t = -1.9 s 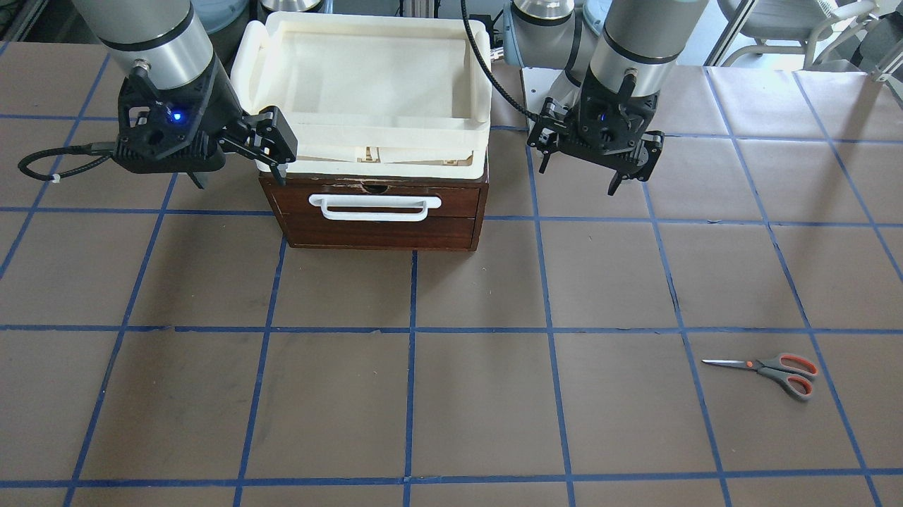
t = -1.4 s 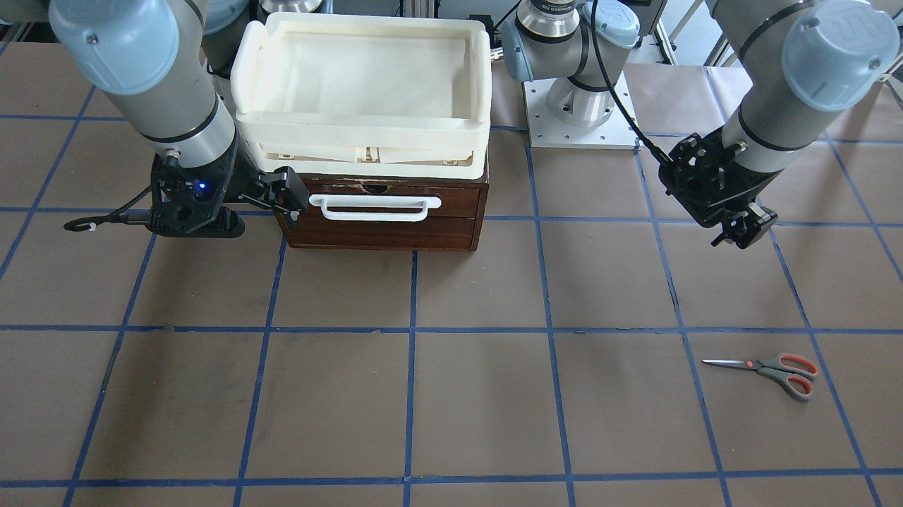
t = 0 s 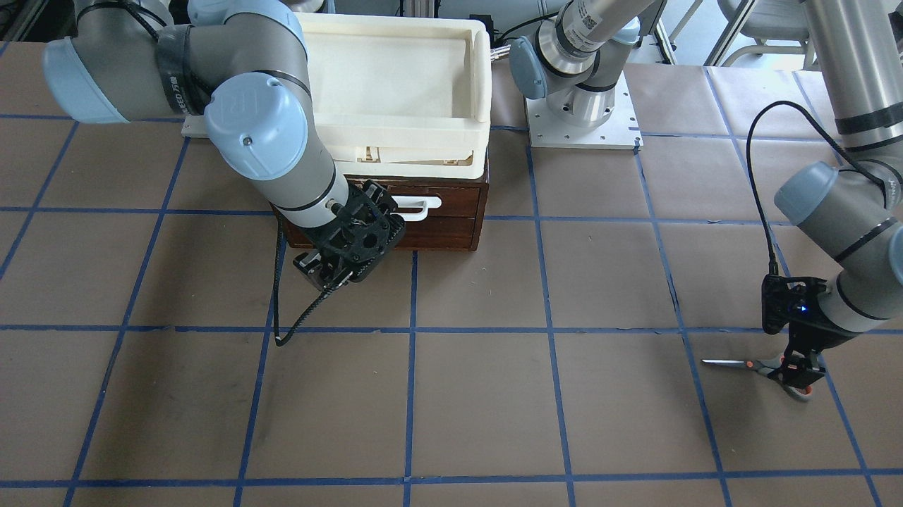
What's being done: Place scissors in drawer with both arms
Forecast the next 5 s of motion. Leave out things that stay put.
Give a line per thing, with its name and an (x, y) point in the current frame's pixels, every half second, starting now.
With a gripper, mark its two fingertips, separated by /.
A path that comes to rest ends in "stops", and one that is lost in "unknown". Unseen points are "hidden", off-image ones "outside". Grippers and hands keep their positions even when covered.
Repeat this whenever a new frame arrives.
grey and orange scissors: (776, 372) (776, 372) (776, 372) (776, 372) (776, 372) (778, 371) (783, 367) (782, 364) (779, 360) (773, 352) (751, 323)
robot's left gripper: (771, 376)/(768, 329) (769, 384)/(763, 337) (765, 383)/(759, 337) (761, 386)/(755, 346) (758, 382)/(754, 353) (760, 376)/(758, 360) (767, 374)/(765, 358) (766, 369)/(764, 353) (763, 365)/(762, 349) (756, 359)/(756, 343) (736, 334)/(737, 317)
robot's right gripper: (388, 231)/(348, 276) (390, 221)/(348, 264) (399, 213)/(355, 252) (388, 213)/(354, 259) (379, 215)/(358, 268) (372, 208)/(366, 265) (364, 200)/(363, 255) stops

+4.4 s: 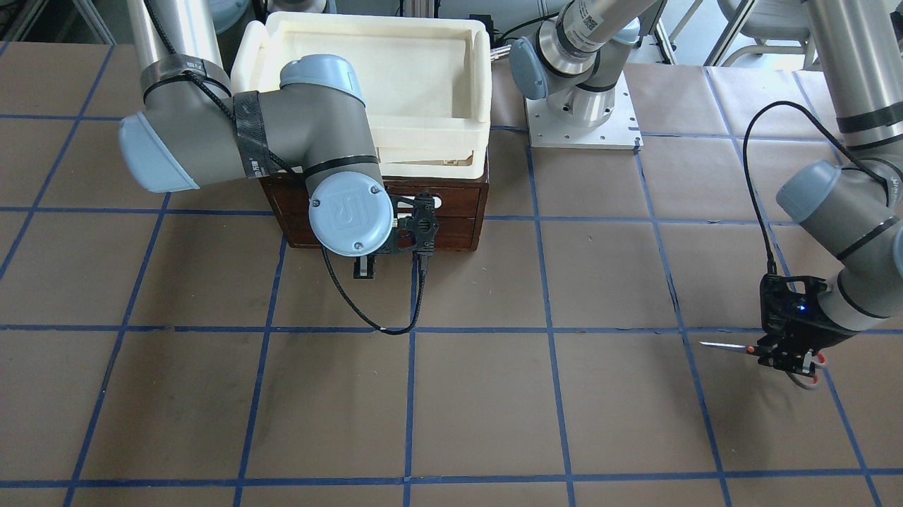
grey and orange scissors: (776, 356) (755, 328) (733, 303) (711, 280) (689, 269) (667, 258) (648, 248) (644, 244) (641, 239) (569, 227) (497, 215)
wooden drawer with white handle: (377, 201) (377, 201) (376, 205) (375, 210) (374, 219) (373, 229) (373, 238) (373, 244) stops
robot's left gripper: (759, 361)/(758, 345) (740, 338)/(740, 322) (718, 311)/(718, 294) (693, 287)/(695, 270) (673, 272)/(675, 255) (643, 260)/(645, 243) (631, 256)/(633, 238) (629, 253)/(630, 236) (623, 248)/(624, 230) (569, 227)/(567, 209) (486, 211)/(483, 194)
robot's right gripper: (367, 199)/(365, 250) (368, 203)/(367, 249) (369, 214)/(369, 244) (370, 224)/(370, 246) (371, 239)/(371, 262) (370, 266)/(370, 288) (365, 302)/(365, 325) (367, 322)/(367, 346) (365, 320)/(363, 358) (313, 289)/(284, 350) (238, 232)/(168, 275)

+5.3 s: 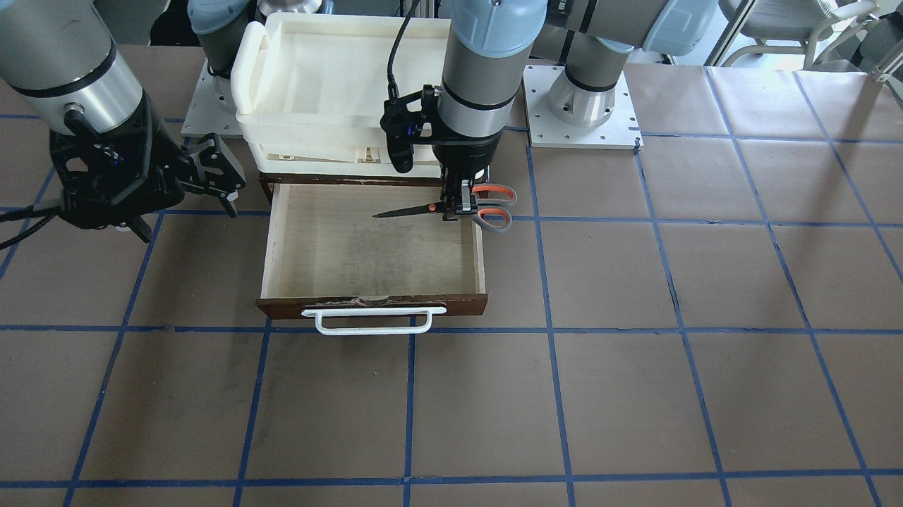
grey and orange scissors: (460, 208) (430, 220) (417, 231) (414, 243) (414, 249) stops
robot's left gripper: (451, 216)/(448, 199) (407, 230)/(406, 214) (401, 243)/(401, 226) (400, 250)/(400, 233) (400, 254)/(400, 237) (401, 256)/(401, 238) (398, 259)/(397, 223) (416, 242)/(412, 204) (495, 234)/(461, 182) (576, 209)/(519, 176) (622, 165)/(557, 148)
robot's right gripper: (233, 215)/(155, 237) (248, 208)/(172, 213) (252, 208)/(176, 212) (252, 209)/(176, 213) stops

